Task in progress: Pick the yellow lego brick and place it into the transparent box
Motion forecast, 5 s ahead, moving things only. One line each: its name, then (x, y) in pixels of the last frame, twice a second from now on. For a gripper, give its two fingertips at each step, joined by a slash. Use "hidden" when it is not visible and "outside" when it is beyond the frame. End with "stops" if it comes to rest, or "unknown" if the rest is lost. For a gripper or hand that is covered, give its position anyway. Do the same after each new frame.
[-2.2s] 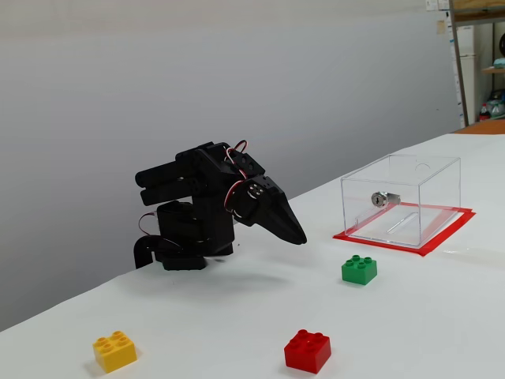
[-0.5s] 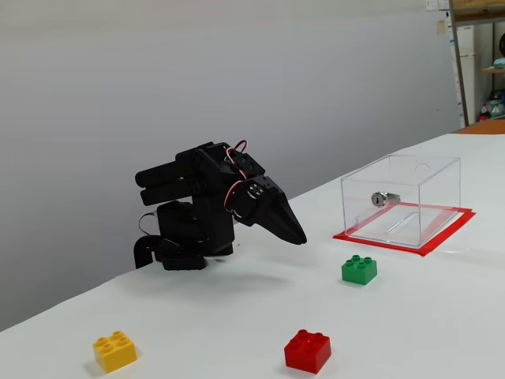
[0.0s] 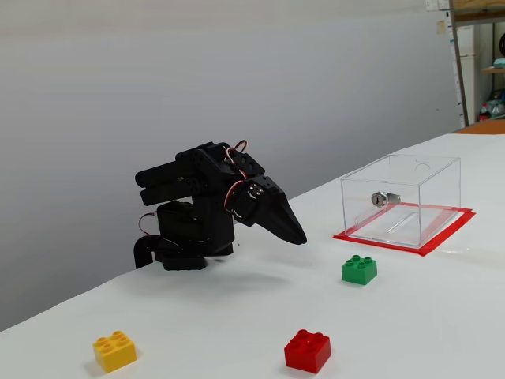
gripper: (297, 258)/(297, 258) (297, 258)/(297, 258) (298, 257)/(297, 257) (302, 231)/(302, 231) (297, 200)/(296, 200) (247, 221)/(247, 221) (195, 249)/(195, 249) (155, 277)/(138, 278) (146, 295)/(132, 292) (135, 294)/(117, 291) (122, 317)/(95, 312)

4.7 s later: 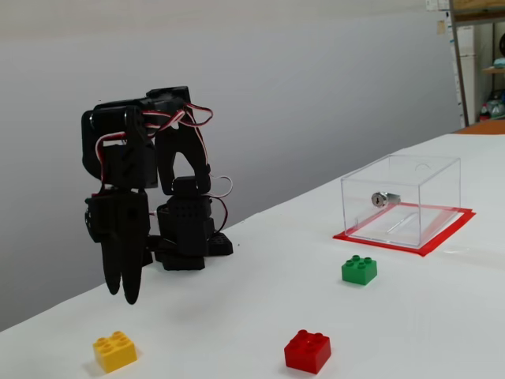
yellow lego brick: (114, 351) (114, 351) (114, 351) (114, 351) (114, 351) (114, 351) (118, 355) (129, 336) (123, 267) (157, 202) (255, 159)
gripper: (129, 302)/(111, 297) (111, 323)/(83, 318) (119, 336)/(89, 330) (120, 357)/(92, 347) (128, 368)/(99, 357) (129, 369)/(106, 360) (130, 369)/(116, 363) (139, 351)/(123, 347) (137, 277)/(119, 278) (173, 211)/(153, 217) (273, 165)/(253, 174)

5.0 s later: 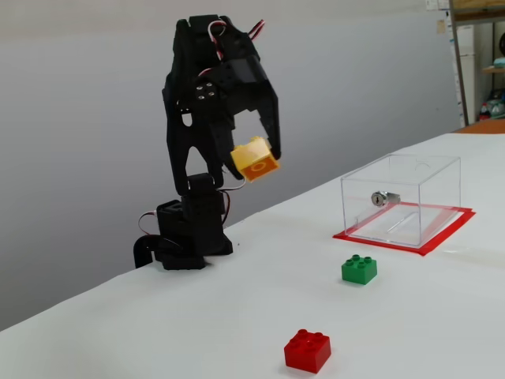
yellow lego brick: (255, 159) (322, 142) (372, 126) (389, 115) (396, 119) (404, 141) (417, 169) (429, 197) (434, 208) stops
gripper: (273, 165)/(253, 174) (347, 145)/(330, 155) (385, 128)/(375, 137) (392, 115)/(389, 121) (399, 117)/(401, 122) (394, 133)/(398, 138) (394, 133)/(398, 138) (394, 133)/(401, 142) (394, 133)/(401, 142) (402, 129)/(405, 133) (371, 139)/(370, 140)

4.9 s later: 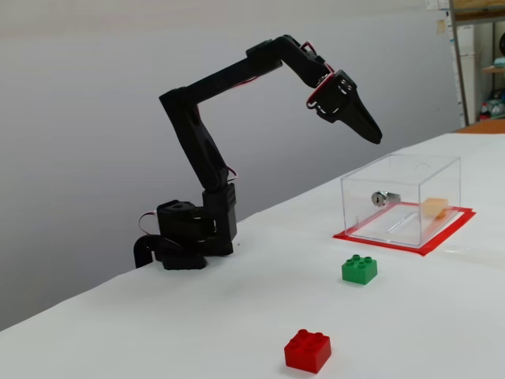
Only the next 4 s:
gripper: (380, 137)/(379, 139) (338, 156)/(337, 156) (301, 197)/(301, 198) (285, 225)/(285, 225) (282, 241)/(281, 241) (281, 257)/(281, 257) (280, 262)/(280, 263) stops

